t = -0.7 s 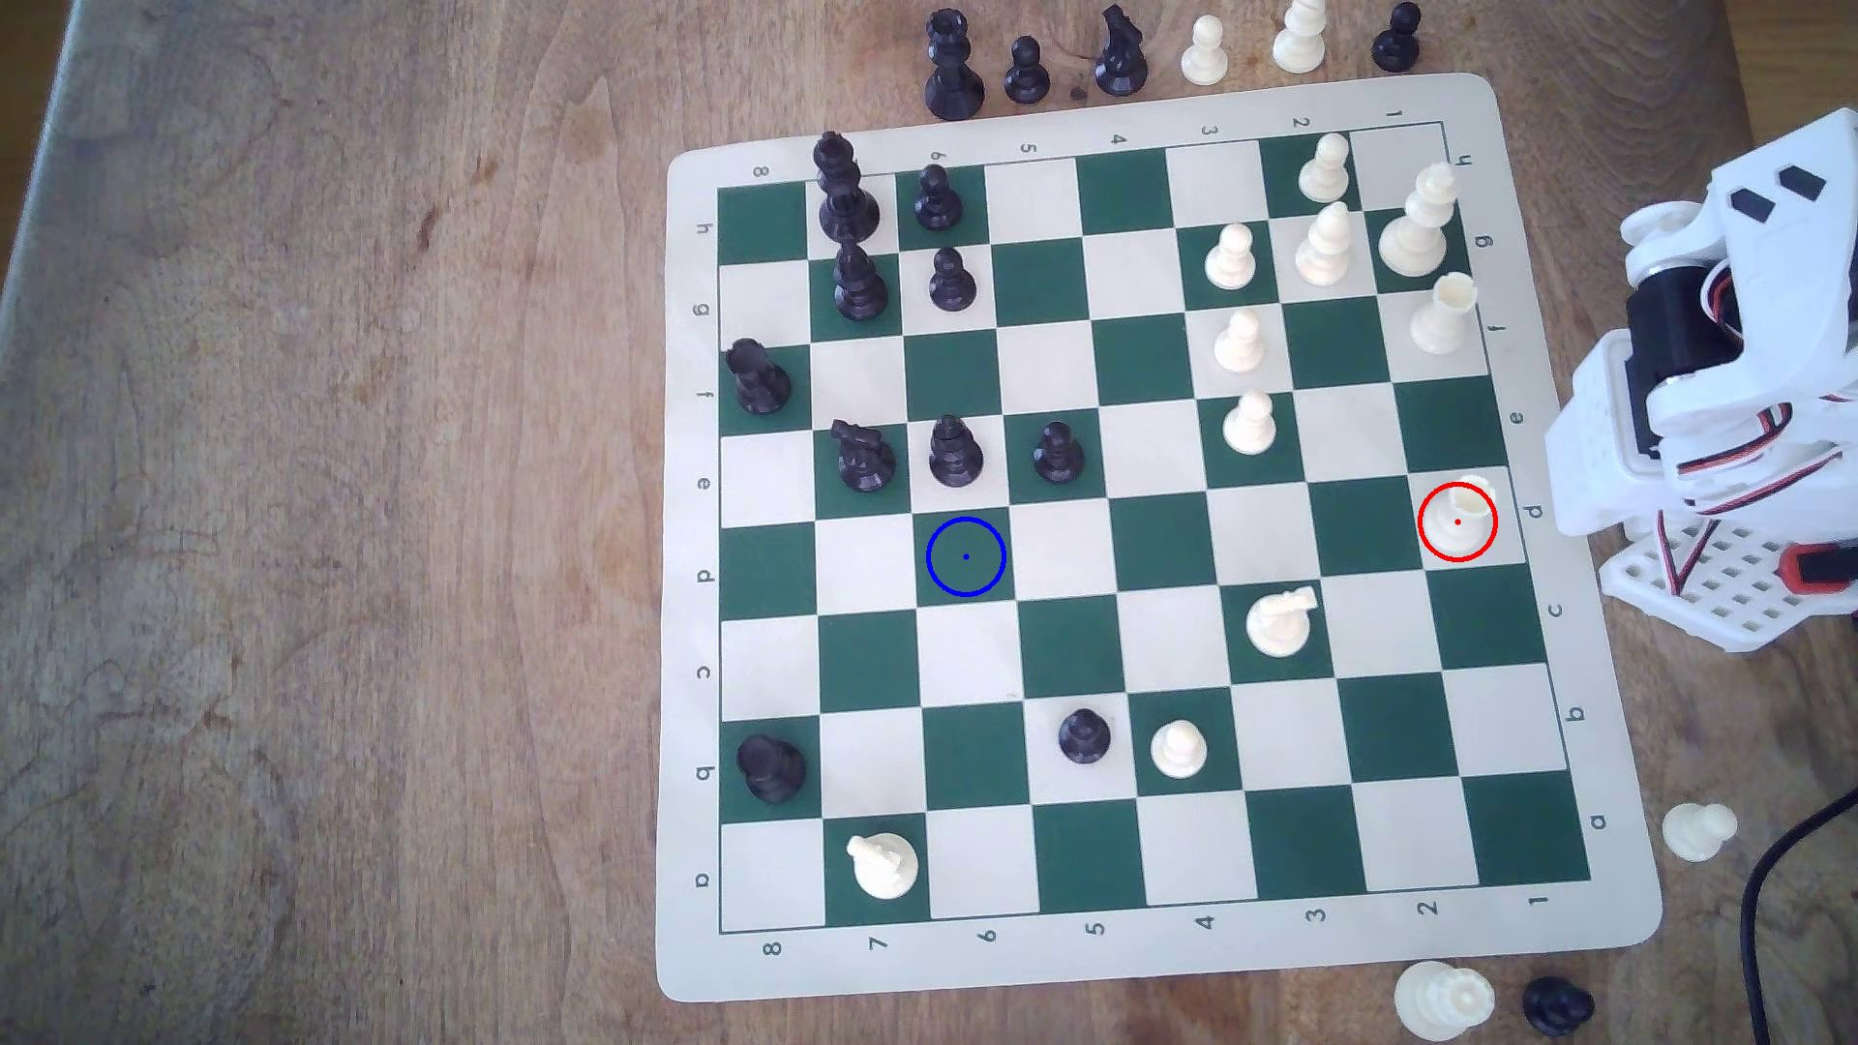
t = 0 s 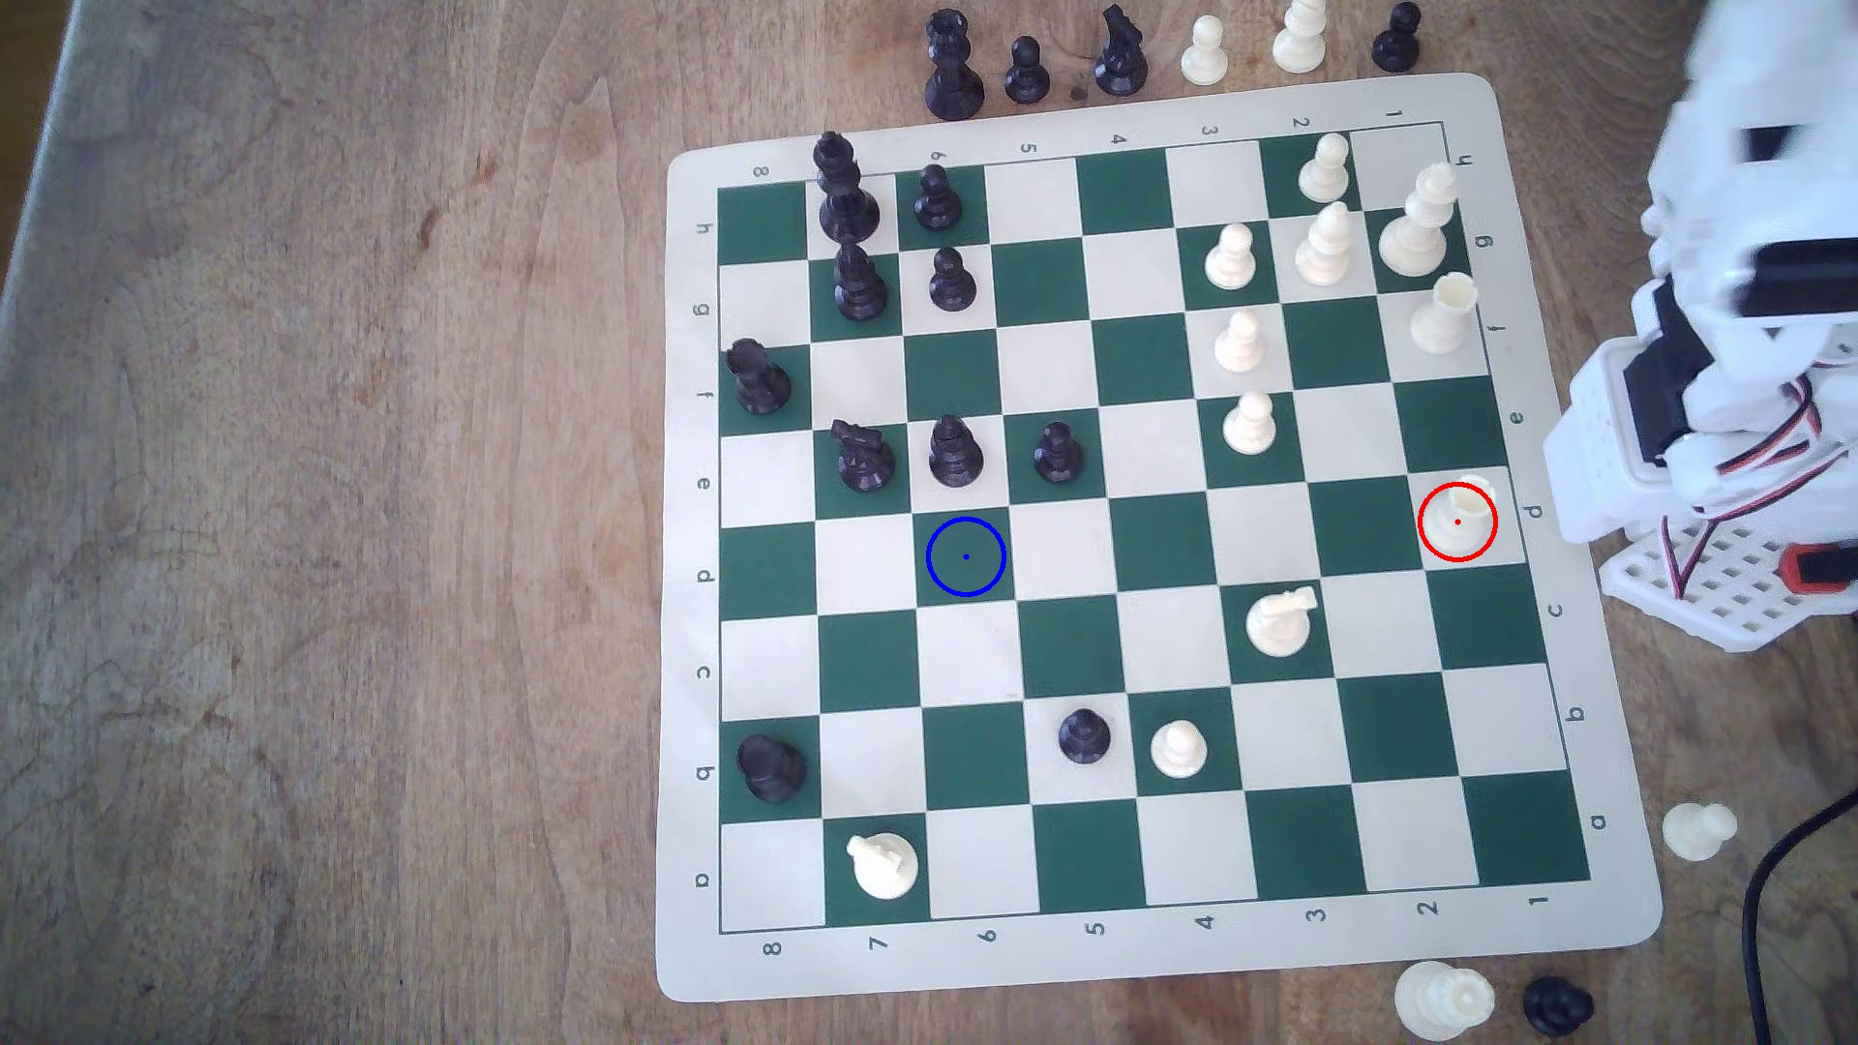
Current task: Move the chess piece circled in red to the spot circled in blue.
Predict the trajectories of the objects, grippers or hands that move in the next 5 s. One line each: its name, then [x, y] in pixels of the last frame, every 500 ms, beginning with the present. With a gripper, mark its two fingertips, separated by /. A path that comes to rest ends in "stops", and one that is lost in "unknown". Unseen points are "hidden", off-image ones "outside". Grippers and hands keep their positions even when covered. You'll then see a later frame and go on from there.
gripper: outside [1237, 150]/[1237, 149] [1315, 332]/[1315, 332] [1477, 469]/[1461, 423] [1489, 494]/[1467, 436] [1475, 505]/[1455, 448] [1464, 489]/[1445, 430] [1483, 509]/[1463, 456] [1471, 510]/[1452, 458] [1468, 520]/[1459, 498] [1511, 497]/[1502, 479]

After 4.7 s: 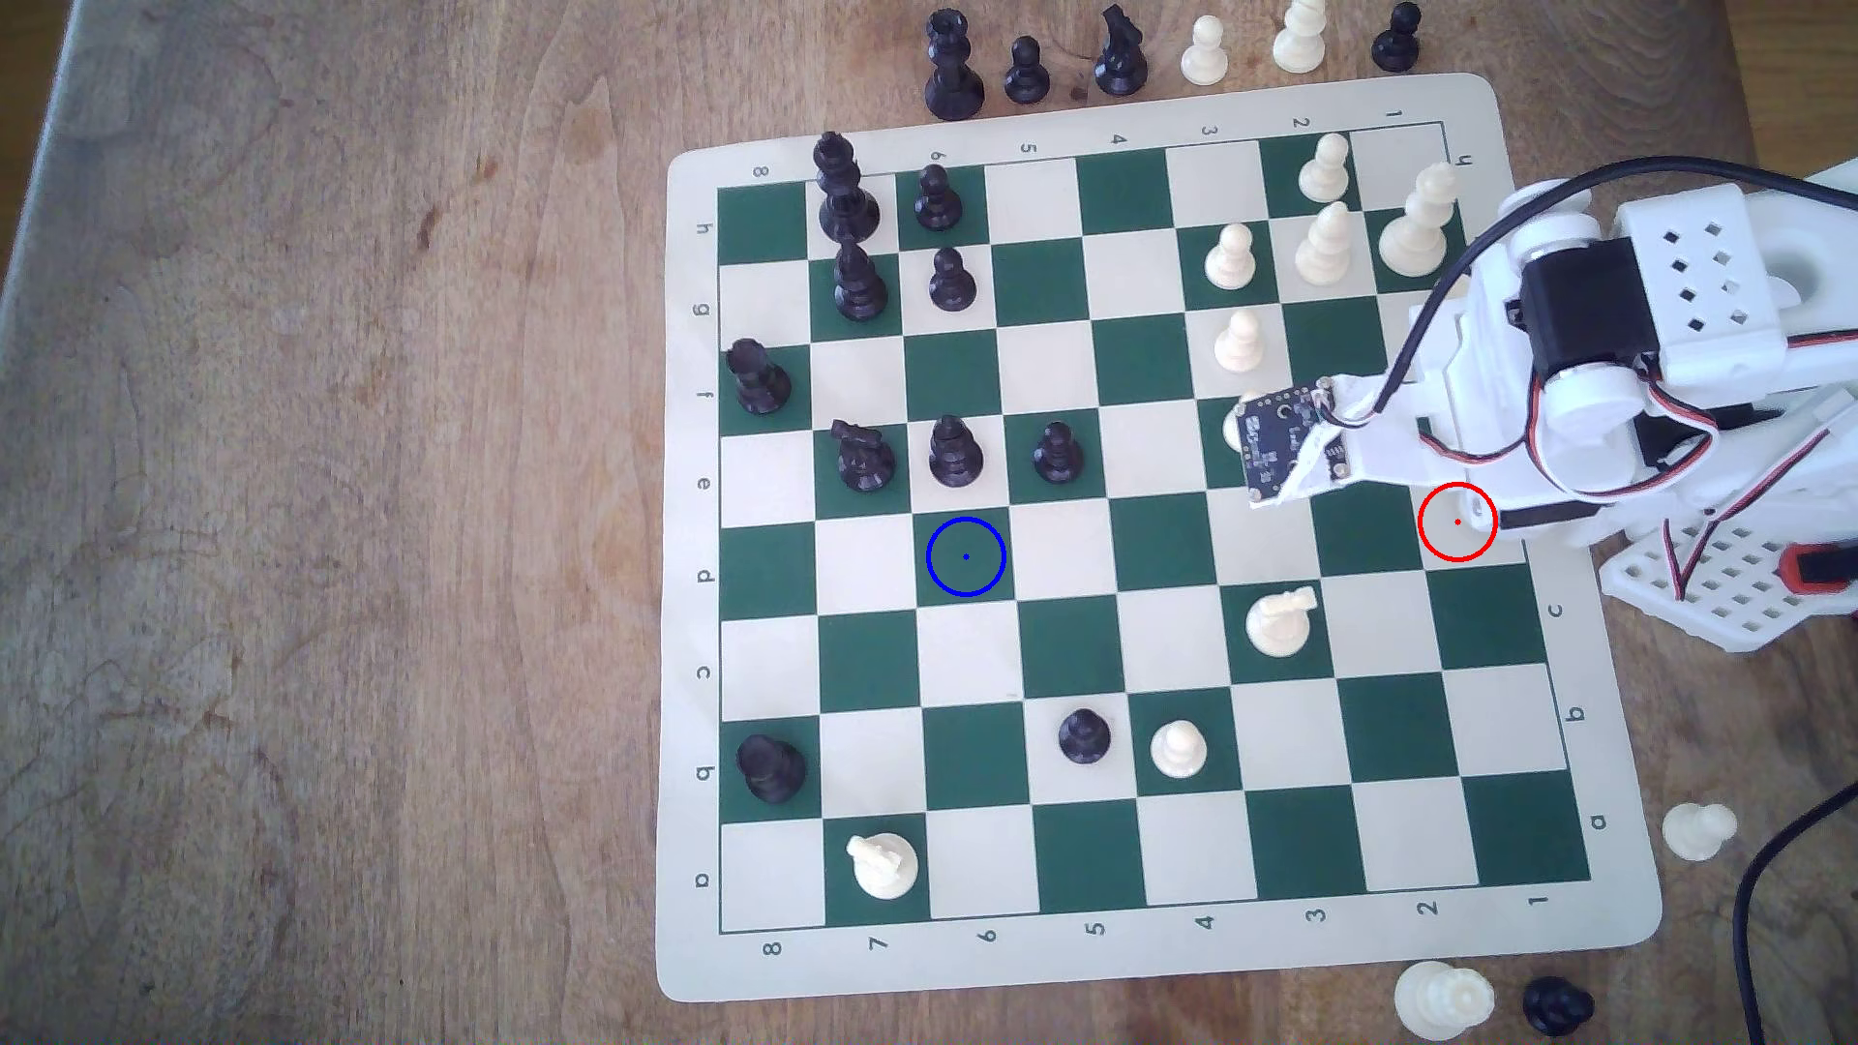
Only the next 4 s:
gripper: [1503, 517]/[1496, 500] [1475, 481]/[1466, 462] [1219, 502]/[1211, 482] [1031, 514]/[1025, 495] [970, 519]/[966, 501] [958, 554]/[954, 537] [954, 556]/[950, 538] [971, 568]/[967, 551] [972, 569]/[957, 510]

